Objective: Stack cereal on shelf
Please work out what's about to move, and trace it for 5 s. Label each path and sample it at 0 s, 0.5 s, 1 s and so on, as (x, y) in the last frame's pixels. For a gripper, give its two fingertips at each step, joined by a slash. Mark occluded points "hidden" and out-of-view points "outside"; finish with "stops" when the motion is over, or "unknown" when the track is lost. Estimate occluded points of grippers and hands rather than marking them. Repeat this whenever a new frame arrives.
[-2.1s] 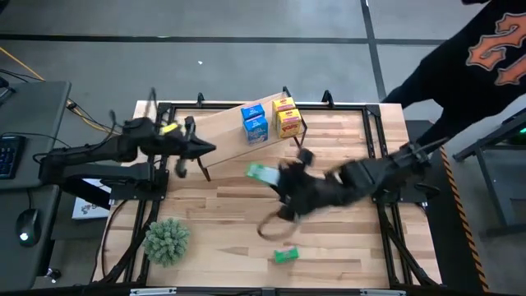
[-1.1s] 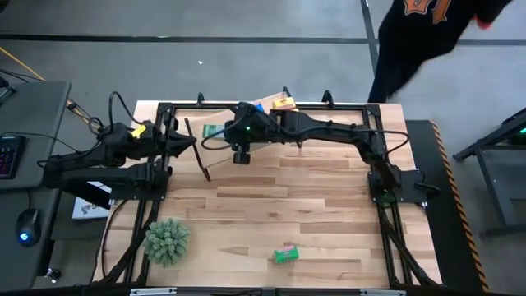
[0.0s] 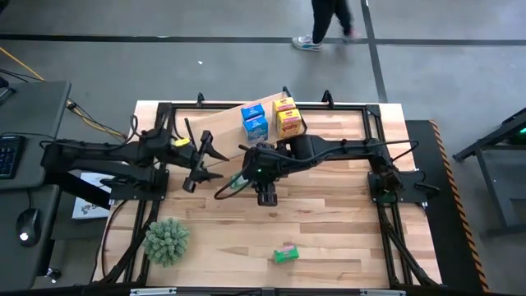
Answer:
green cereal box: (241, 180) (240, 177) (238, 174) (238, 171) (238, 169) (239, 164) (235, 160) (219, 118) (222, 116) (227, 120) (226, 122)
robot's left gripper: (229, 161)/(224, 176) (238, 166)/(233, 184) (247, 167)/(244, 184) (246, 169)/(245, 180) (238, 163)/(237, 174) (235, 160)/(234, 170) (227, 155)/(227, 165) (211, 120)/(216, 129) (214, 120)/(218, 127) (218, 123)/(223, 129) (218, 126)/(222, 132)
robot's right gripper: (253, 186)/(253, 175) (251, 187)/(252, 176) (247, 182)/(248, 172) (250, 183)/(251, 172) (256, 181)/(256, 170) (258, 175)/(258, 164) (277, 167)/(277, 156) (281, 157)/(282, 145) stops

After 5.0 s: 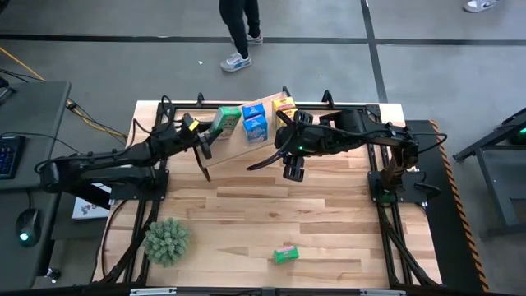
green cereal box: (226, 122) (223, 126) (219, 129) stops
robot's left gripper: (218, 126)/(222, 132) (217, 129)/(221, 136) (216, 129)/(221, 138) (214, 131)/(219, 140) (212, 130)/(216, 139) (209, 130)/(213, 139) (205, 130)/(209, 139) (196, 135)/(199, 144) (195, 147)/(192, 157) (208, 163)/(202, 175) (218, 164)/(216, 179)
robot's right gripper: (278, 154)/(281, 142) (278, 154)/(280, 142) (278, 154)/(280, 142) (278, 154)/(280, 142) (278, 154)/(280, 142) (278, 154)/(280, 142) (277, 154)/(280, 142) (277, 154)/(280, 142) (277, 155)/(280, 144) (277, 157)/(280, 146) (279, 205)/(278, 193)

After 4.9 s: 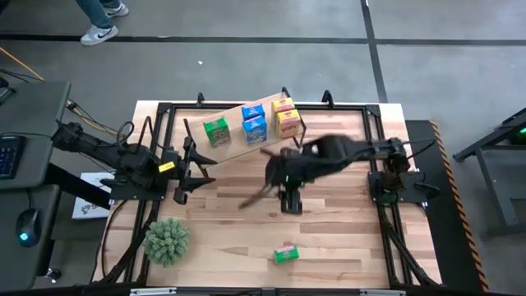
robot's right gripper: (275, 193)/(275, 182) (282, 231)/(282, 219) (289, 260)/(289, 248) (288, 263)/(287, 251) (288, 263)/(287, 251) (285, 259)/(283, 247) (284, 260)/(283, 248) (284, 263)/(282, 251) (282, 261)/(280, 250) (283, 265)/(281, 253) (284, 266)/(280, 249)

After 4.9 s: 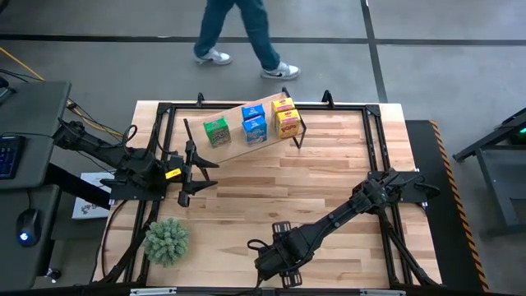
green cereal box: hidden hidden hidden hidden hidden hidden hidden hidden hidden (231, 175) (229, 163)
robot's left gripper: (219, 167)/(218, 182) (219, 167)/(218, 182) (219, 167)/(218, 182) (219, 167)/(218, 182) (219, 168)/(218, 182) (219, 168)/(218, 182) (219, 168)/(218, 182) (219, 168)/(218, 182) (216, 163)/(215, 178) (208, 156)/(208, 171) (201, 136)/(206, 149)
robot's right gripper: (283, 266)/(280, 249) (284, 267)/(281, 250) (283, 268)/(279, 251) (283, 266)/(279, 249) (277, 267)/(274, 249) (278, 267)/(274, 250) (284, 262)/(280, 245) (283, 264)/(280, 248) (278, 255)/(275, 246) (237, 194)/(235, 185) (234, 155)/(232, 146)

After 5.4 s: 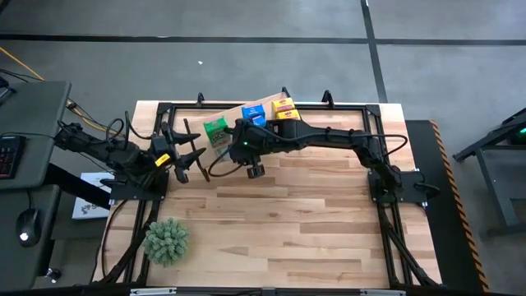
green cereal box: (227, 150) (226, 150) (230, 169) (234, 174) (237, 177) (237, 177) (235, 176) (234, 176) (233, 175) (230, 168) (223, 154)
robot's left gripper: (200, 135)/(205, 148) (210, 151)/(212, 164) (217, 163)/(218, 177) (231, 166)/(232, 180) (235, 171)/(235, 186) (237, 167)/(239, 184) (233, 172)/(234, 189) (232, 167)/(234, 184) (233, 170)/(234, 182) (229, 167)/(230, 175) (218, 150)/(220, 158)
robot's right gripper: (237, 155)/(235, 146) (236, 155)/(235, 146) (241, 168)/(239, 159) (248, 183)/(245, 174) (248, 180)/(246, 171) (247, 180)/(245, 171) (242, 180)/(241, 171) (236, 180)/(235, 171) (236, 180)/(235, 171) (243, 179)/(240, 163) (273, 168)/(273, 152)

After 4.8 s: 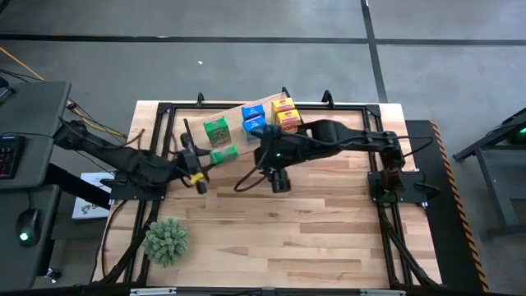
green cereal box: (224, 156) (221, 150) (227, 153) (228, 150) (224, 147) stops
robot's left gripper: (220, 152)/(222, 159) (217, 146)/(220, 154) (222, 148)/(225, 155) (223, 146)/(226, 152) (219, 143)/(223, 150) (219, 141)/(223, 152) (215, 136)/(222, 148) (214, 131)/(221, 143) (215, 129)/(222, 141) (219, 137)/(224, 151) (208, 145)/(210, 153)
robot's right gripper: (258, 172)/(256, 155) (286, 164)/(286, 149) (297, 166)/(300, 151) (288, 165)/(291, 150) (285, 166)/(289, 151) (283, 165)/(287, 151) stops

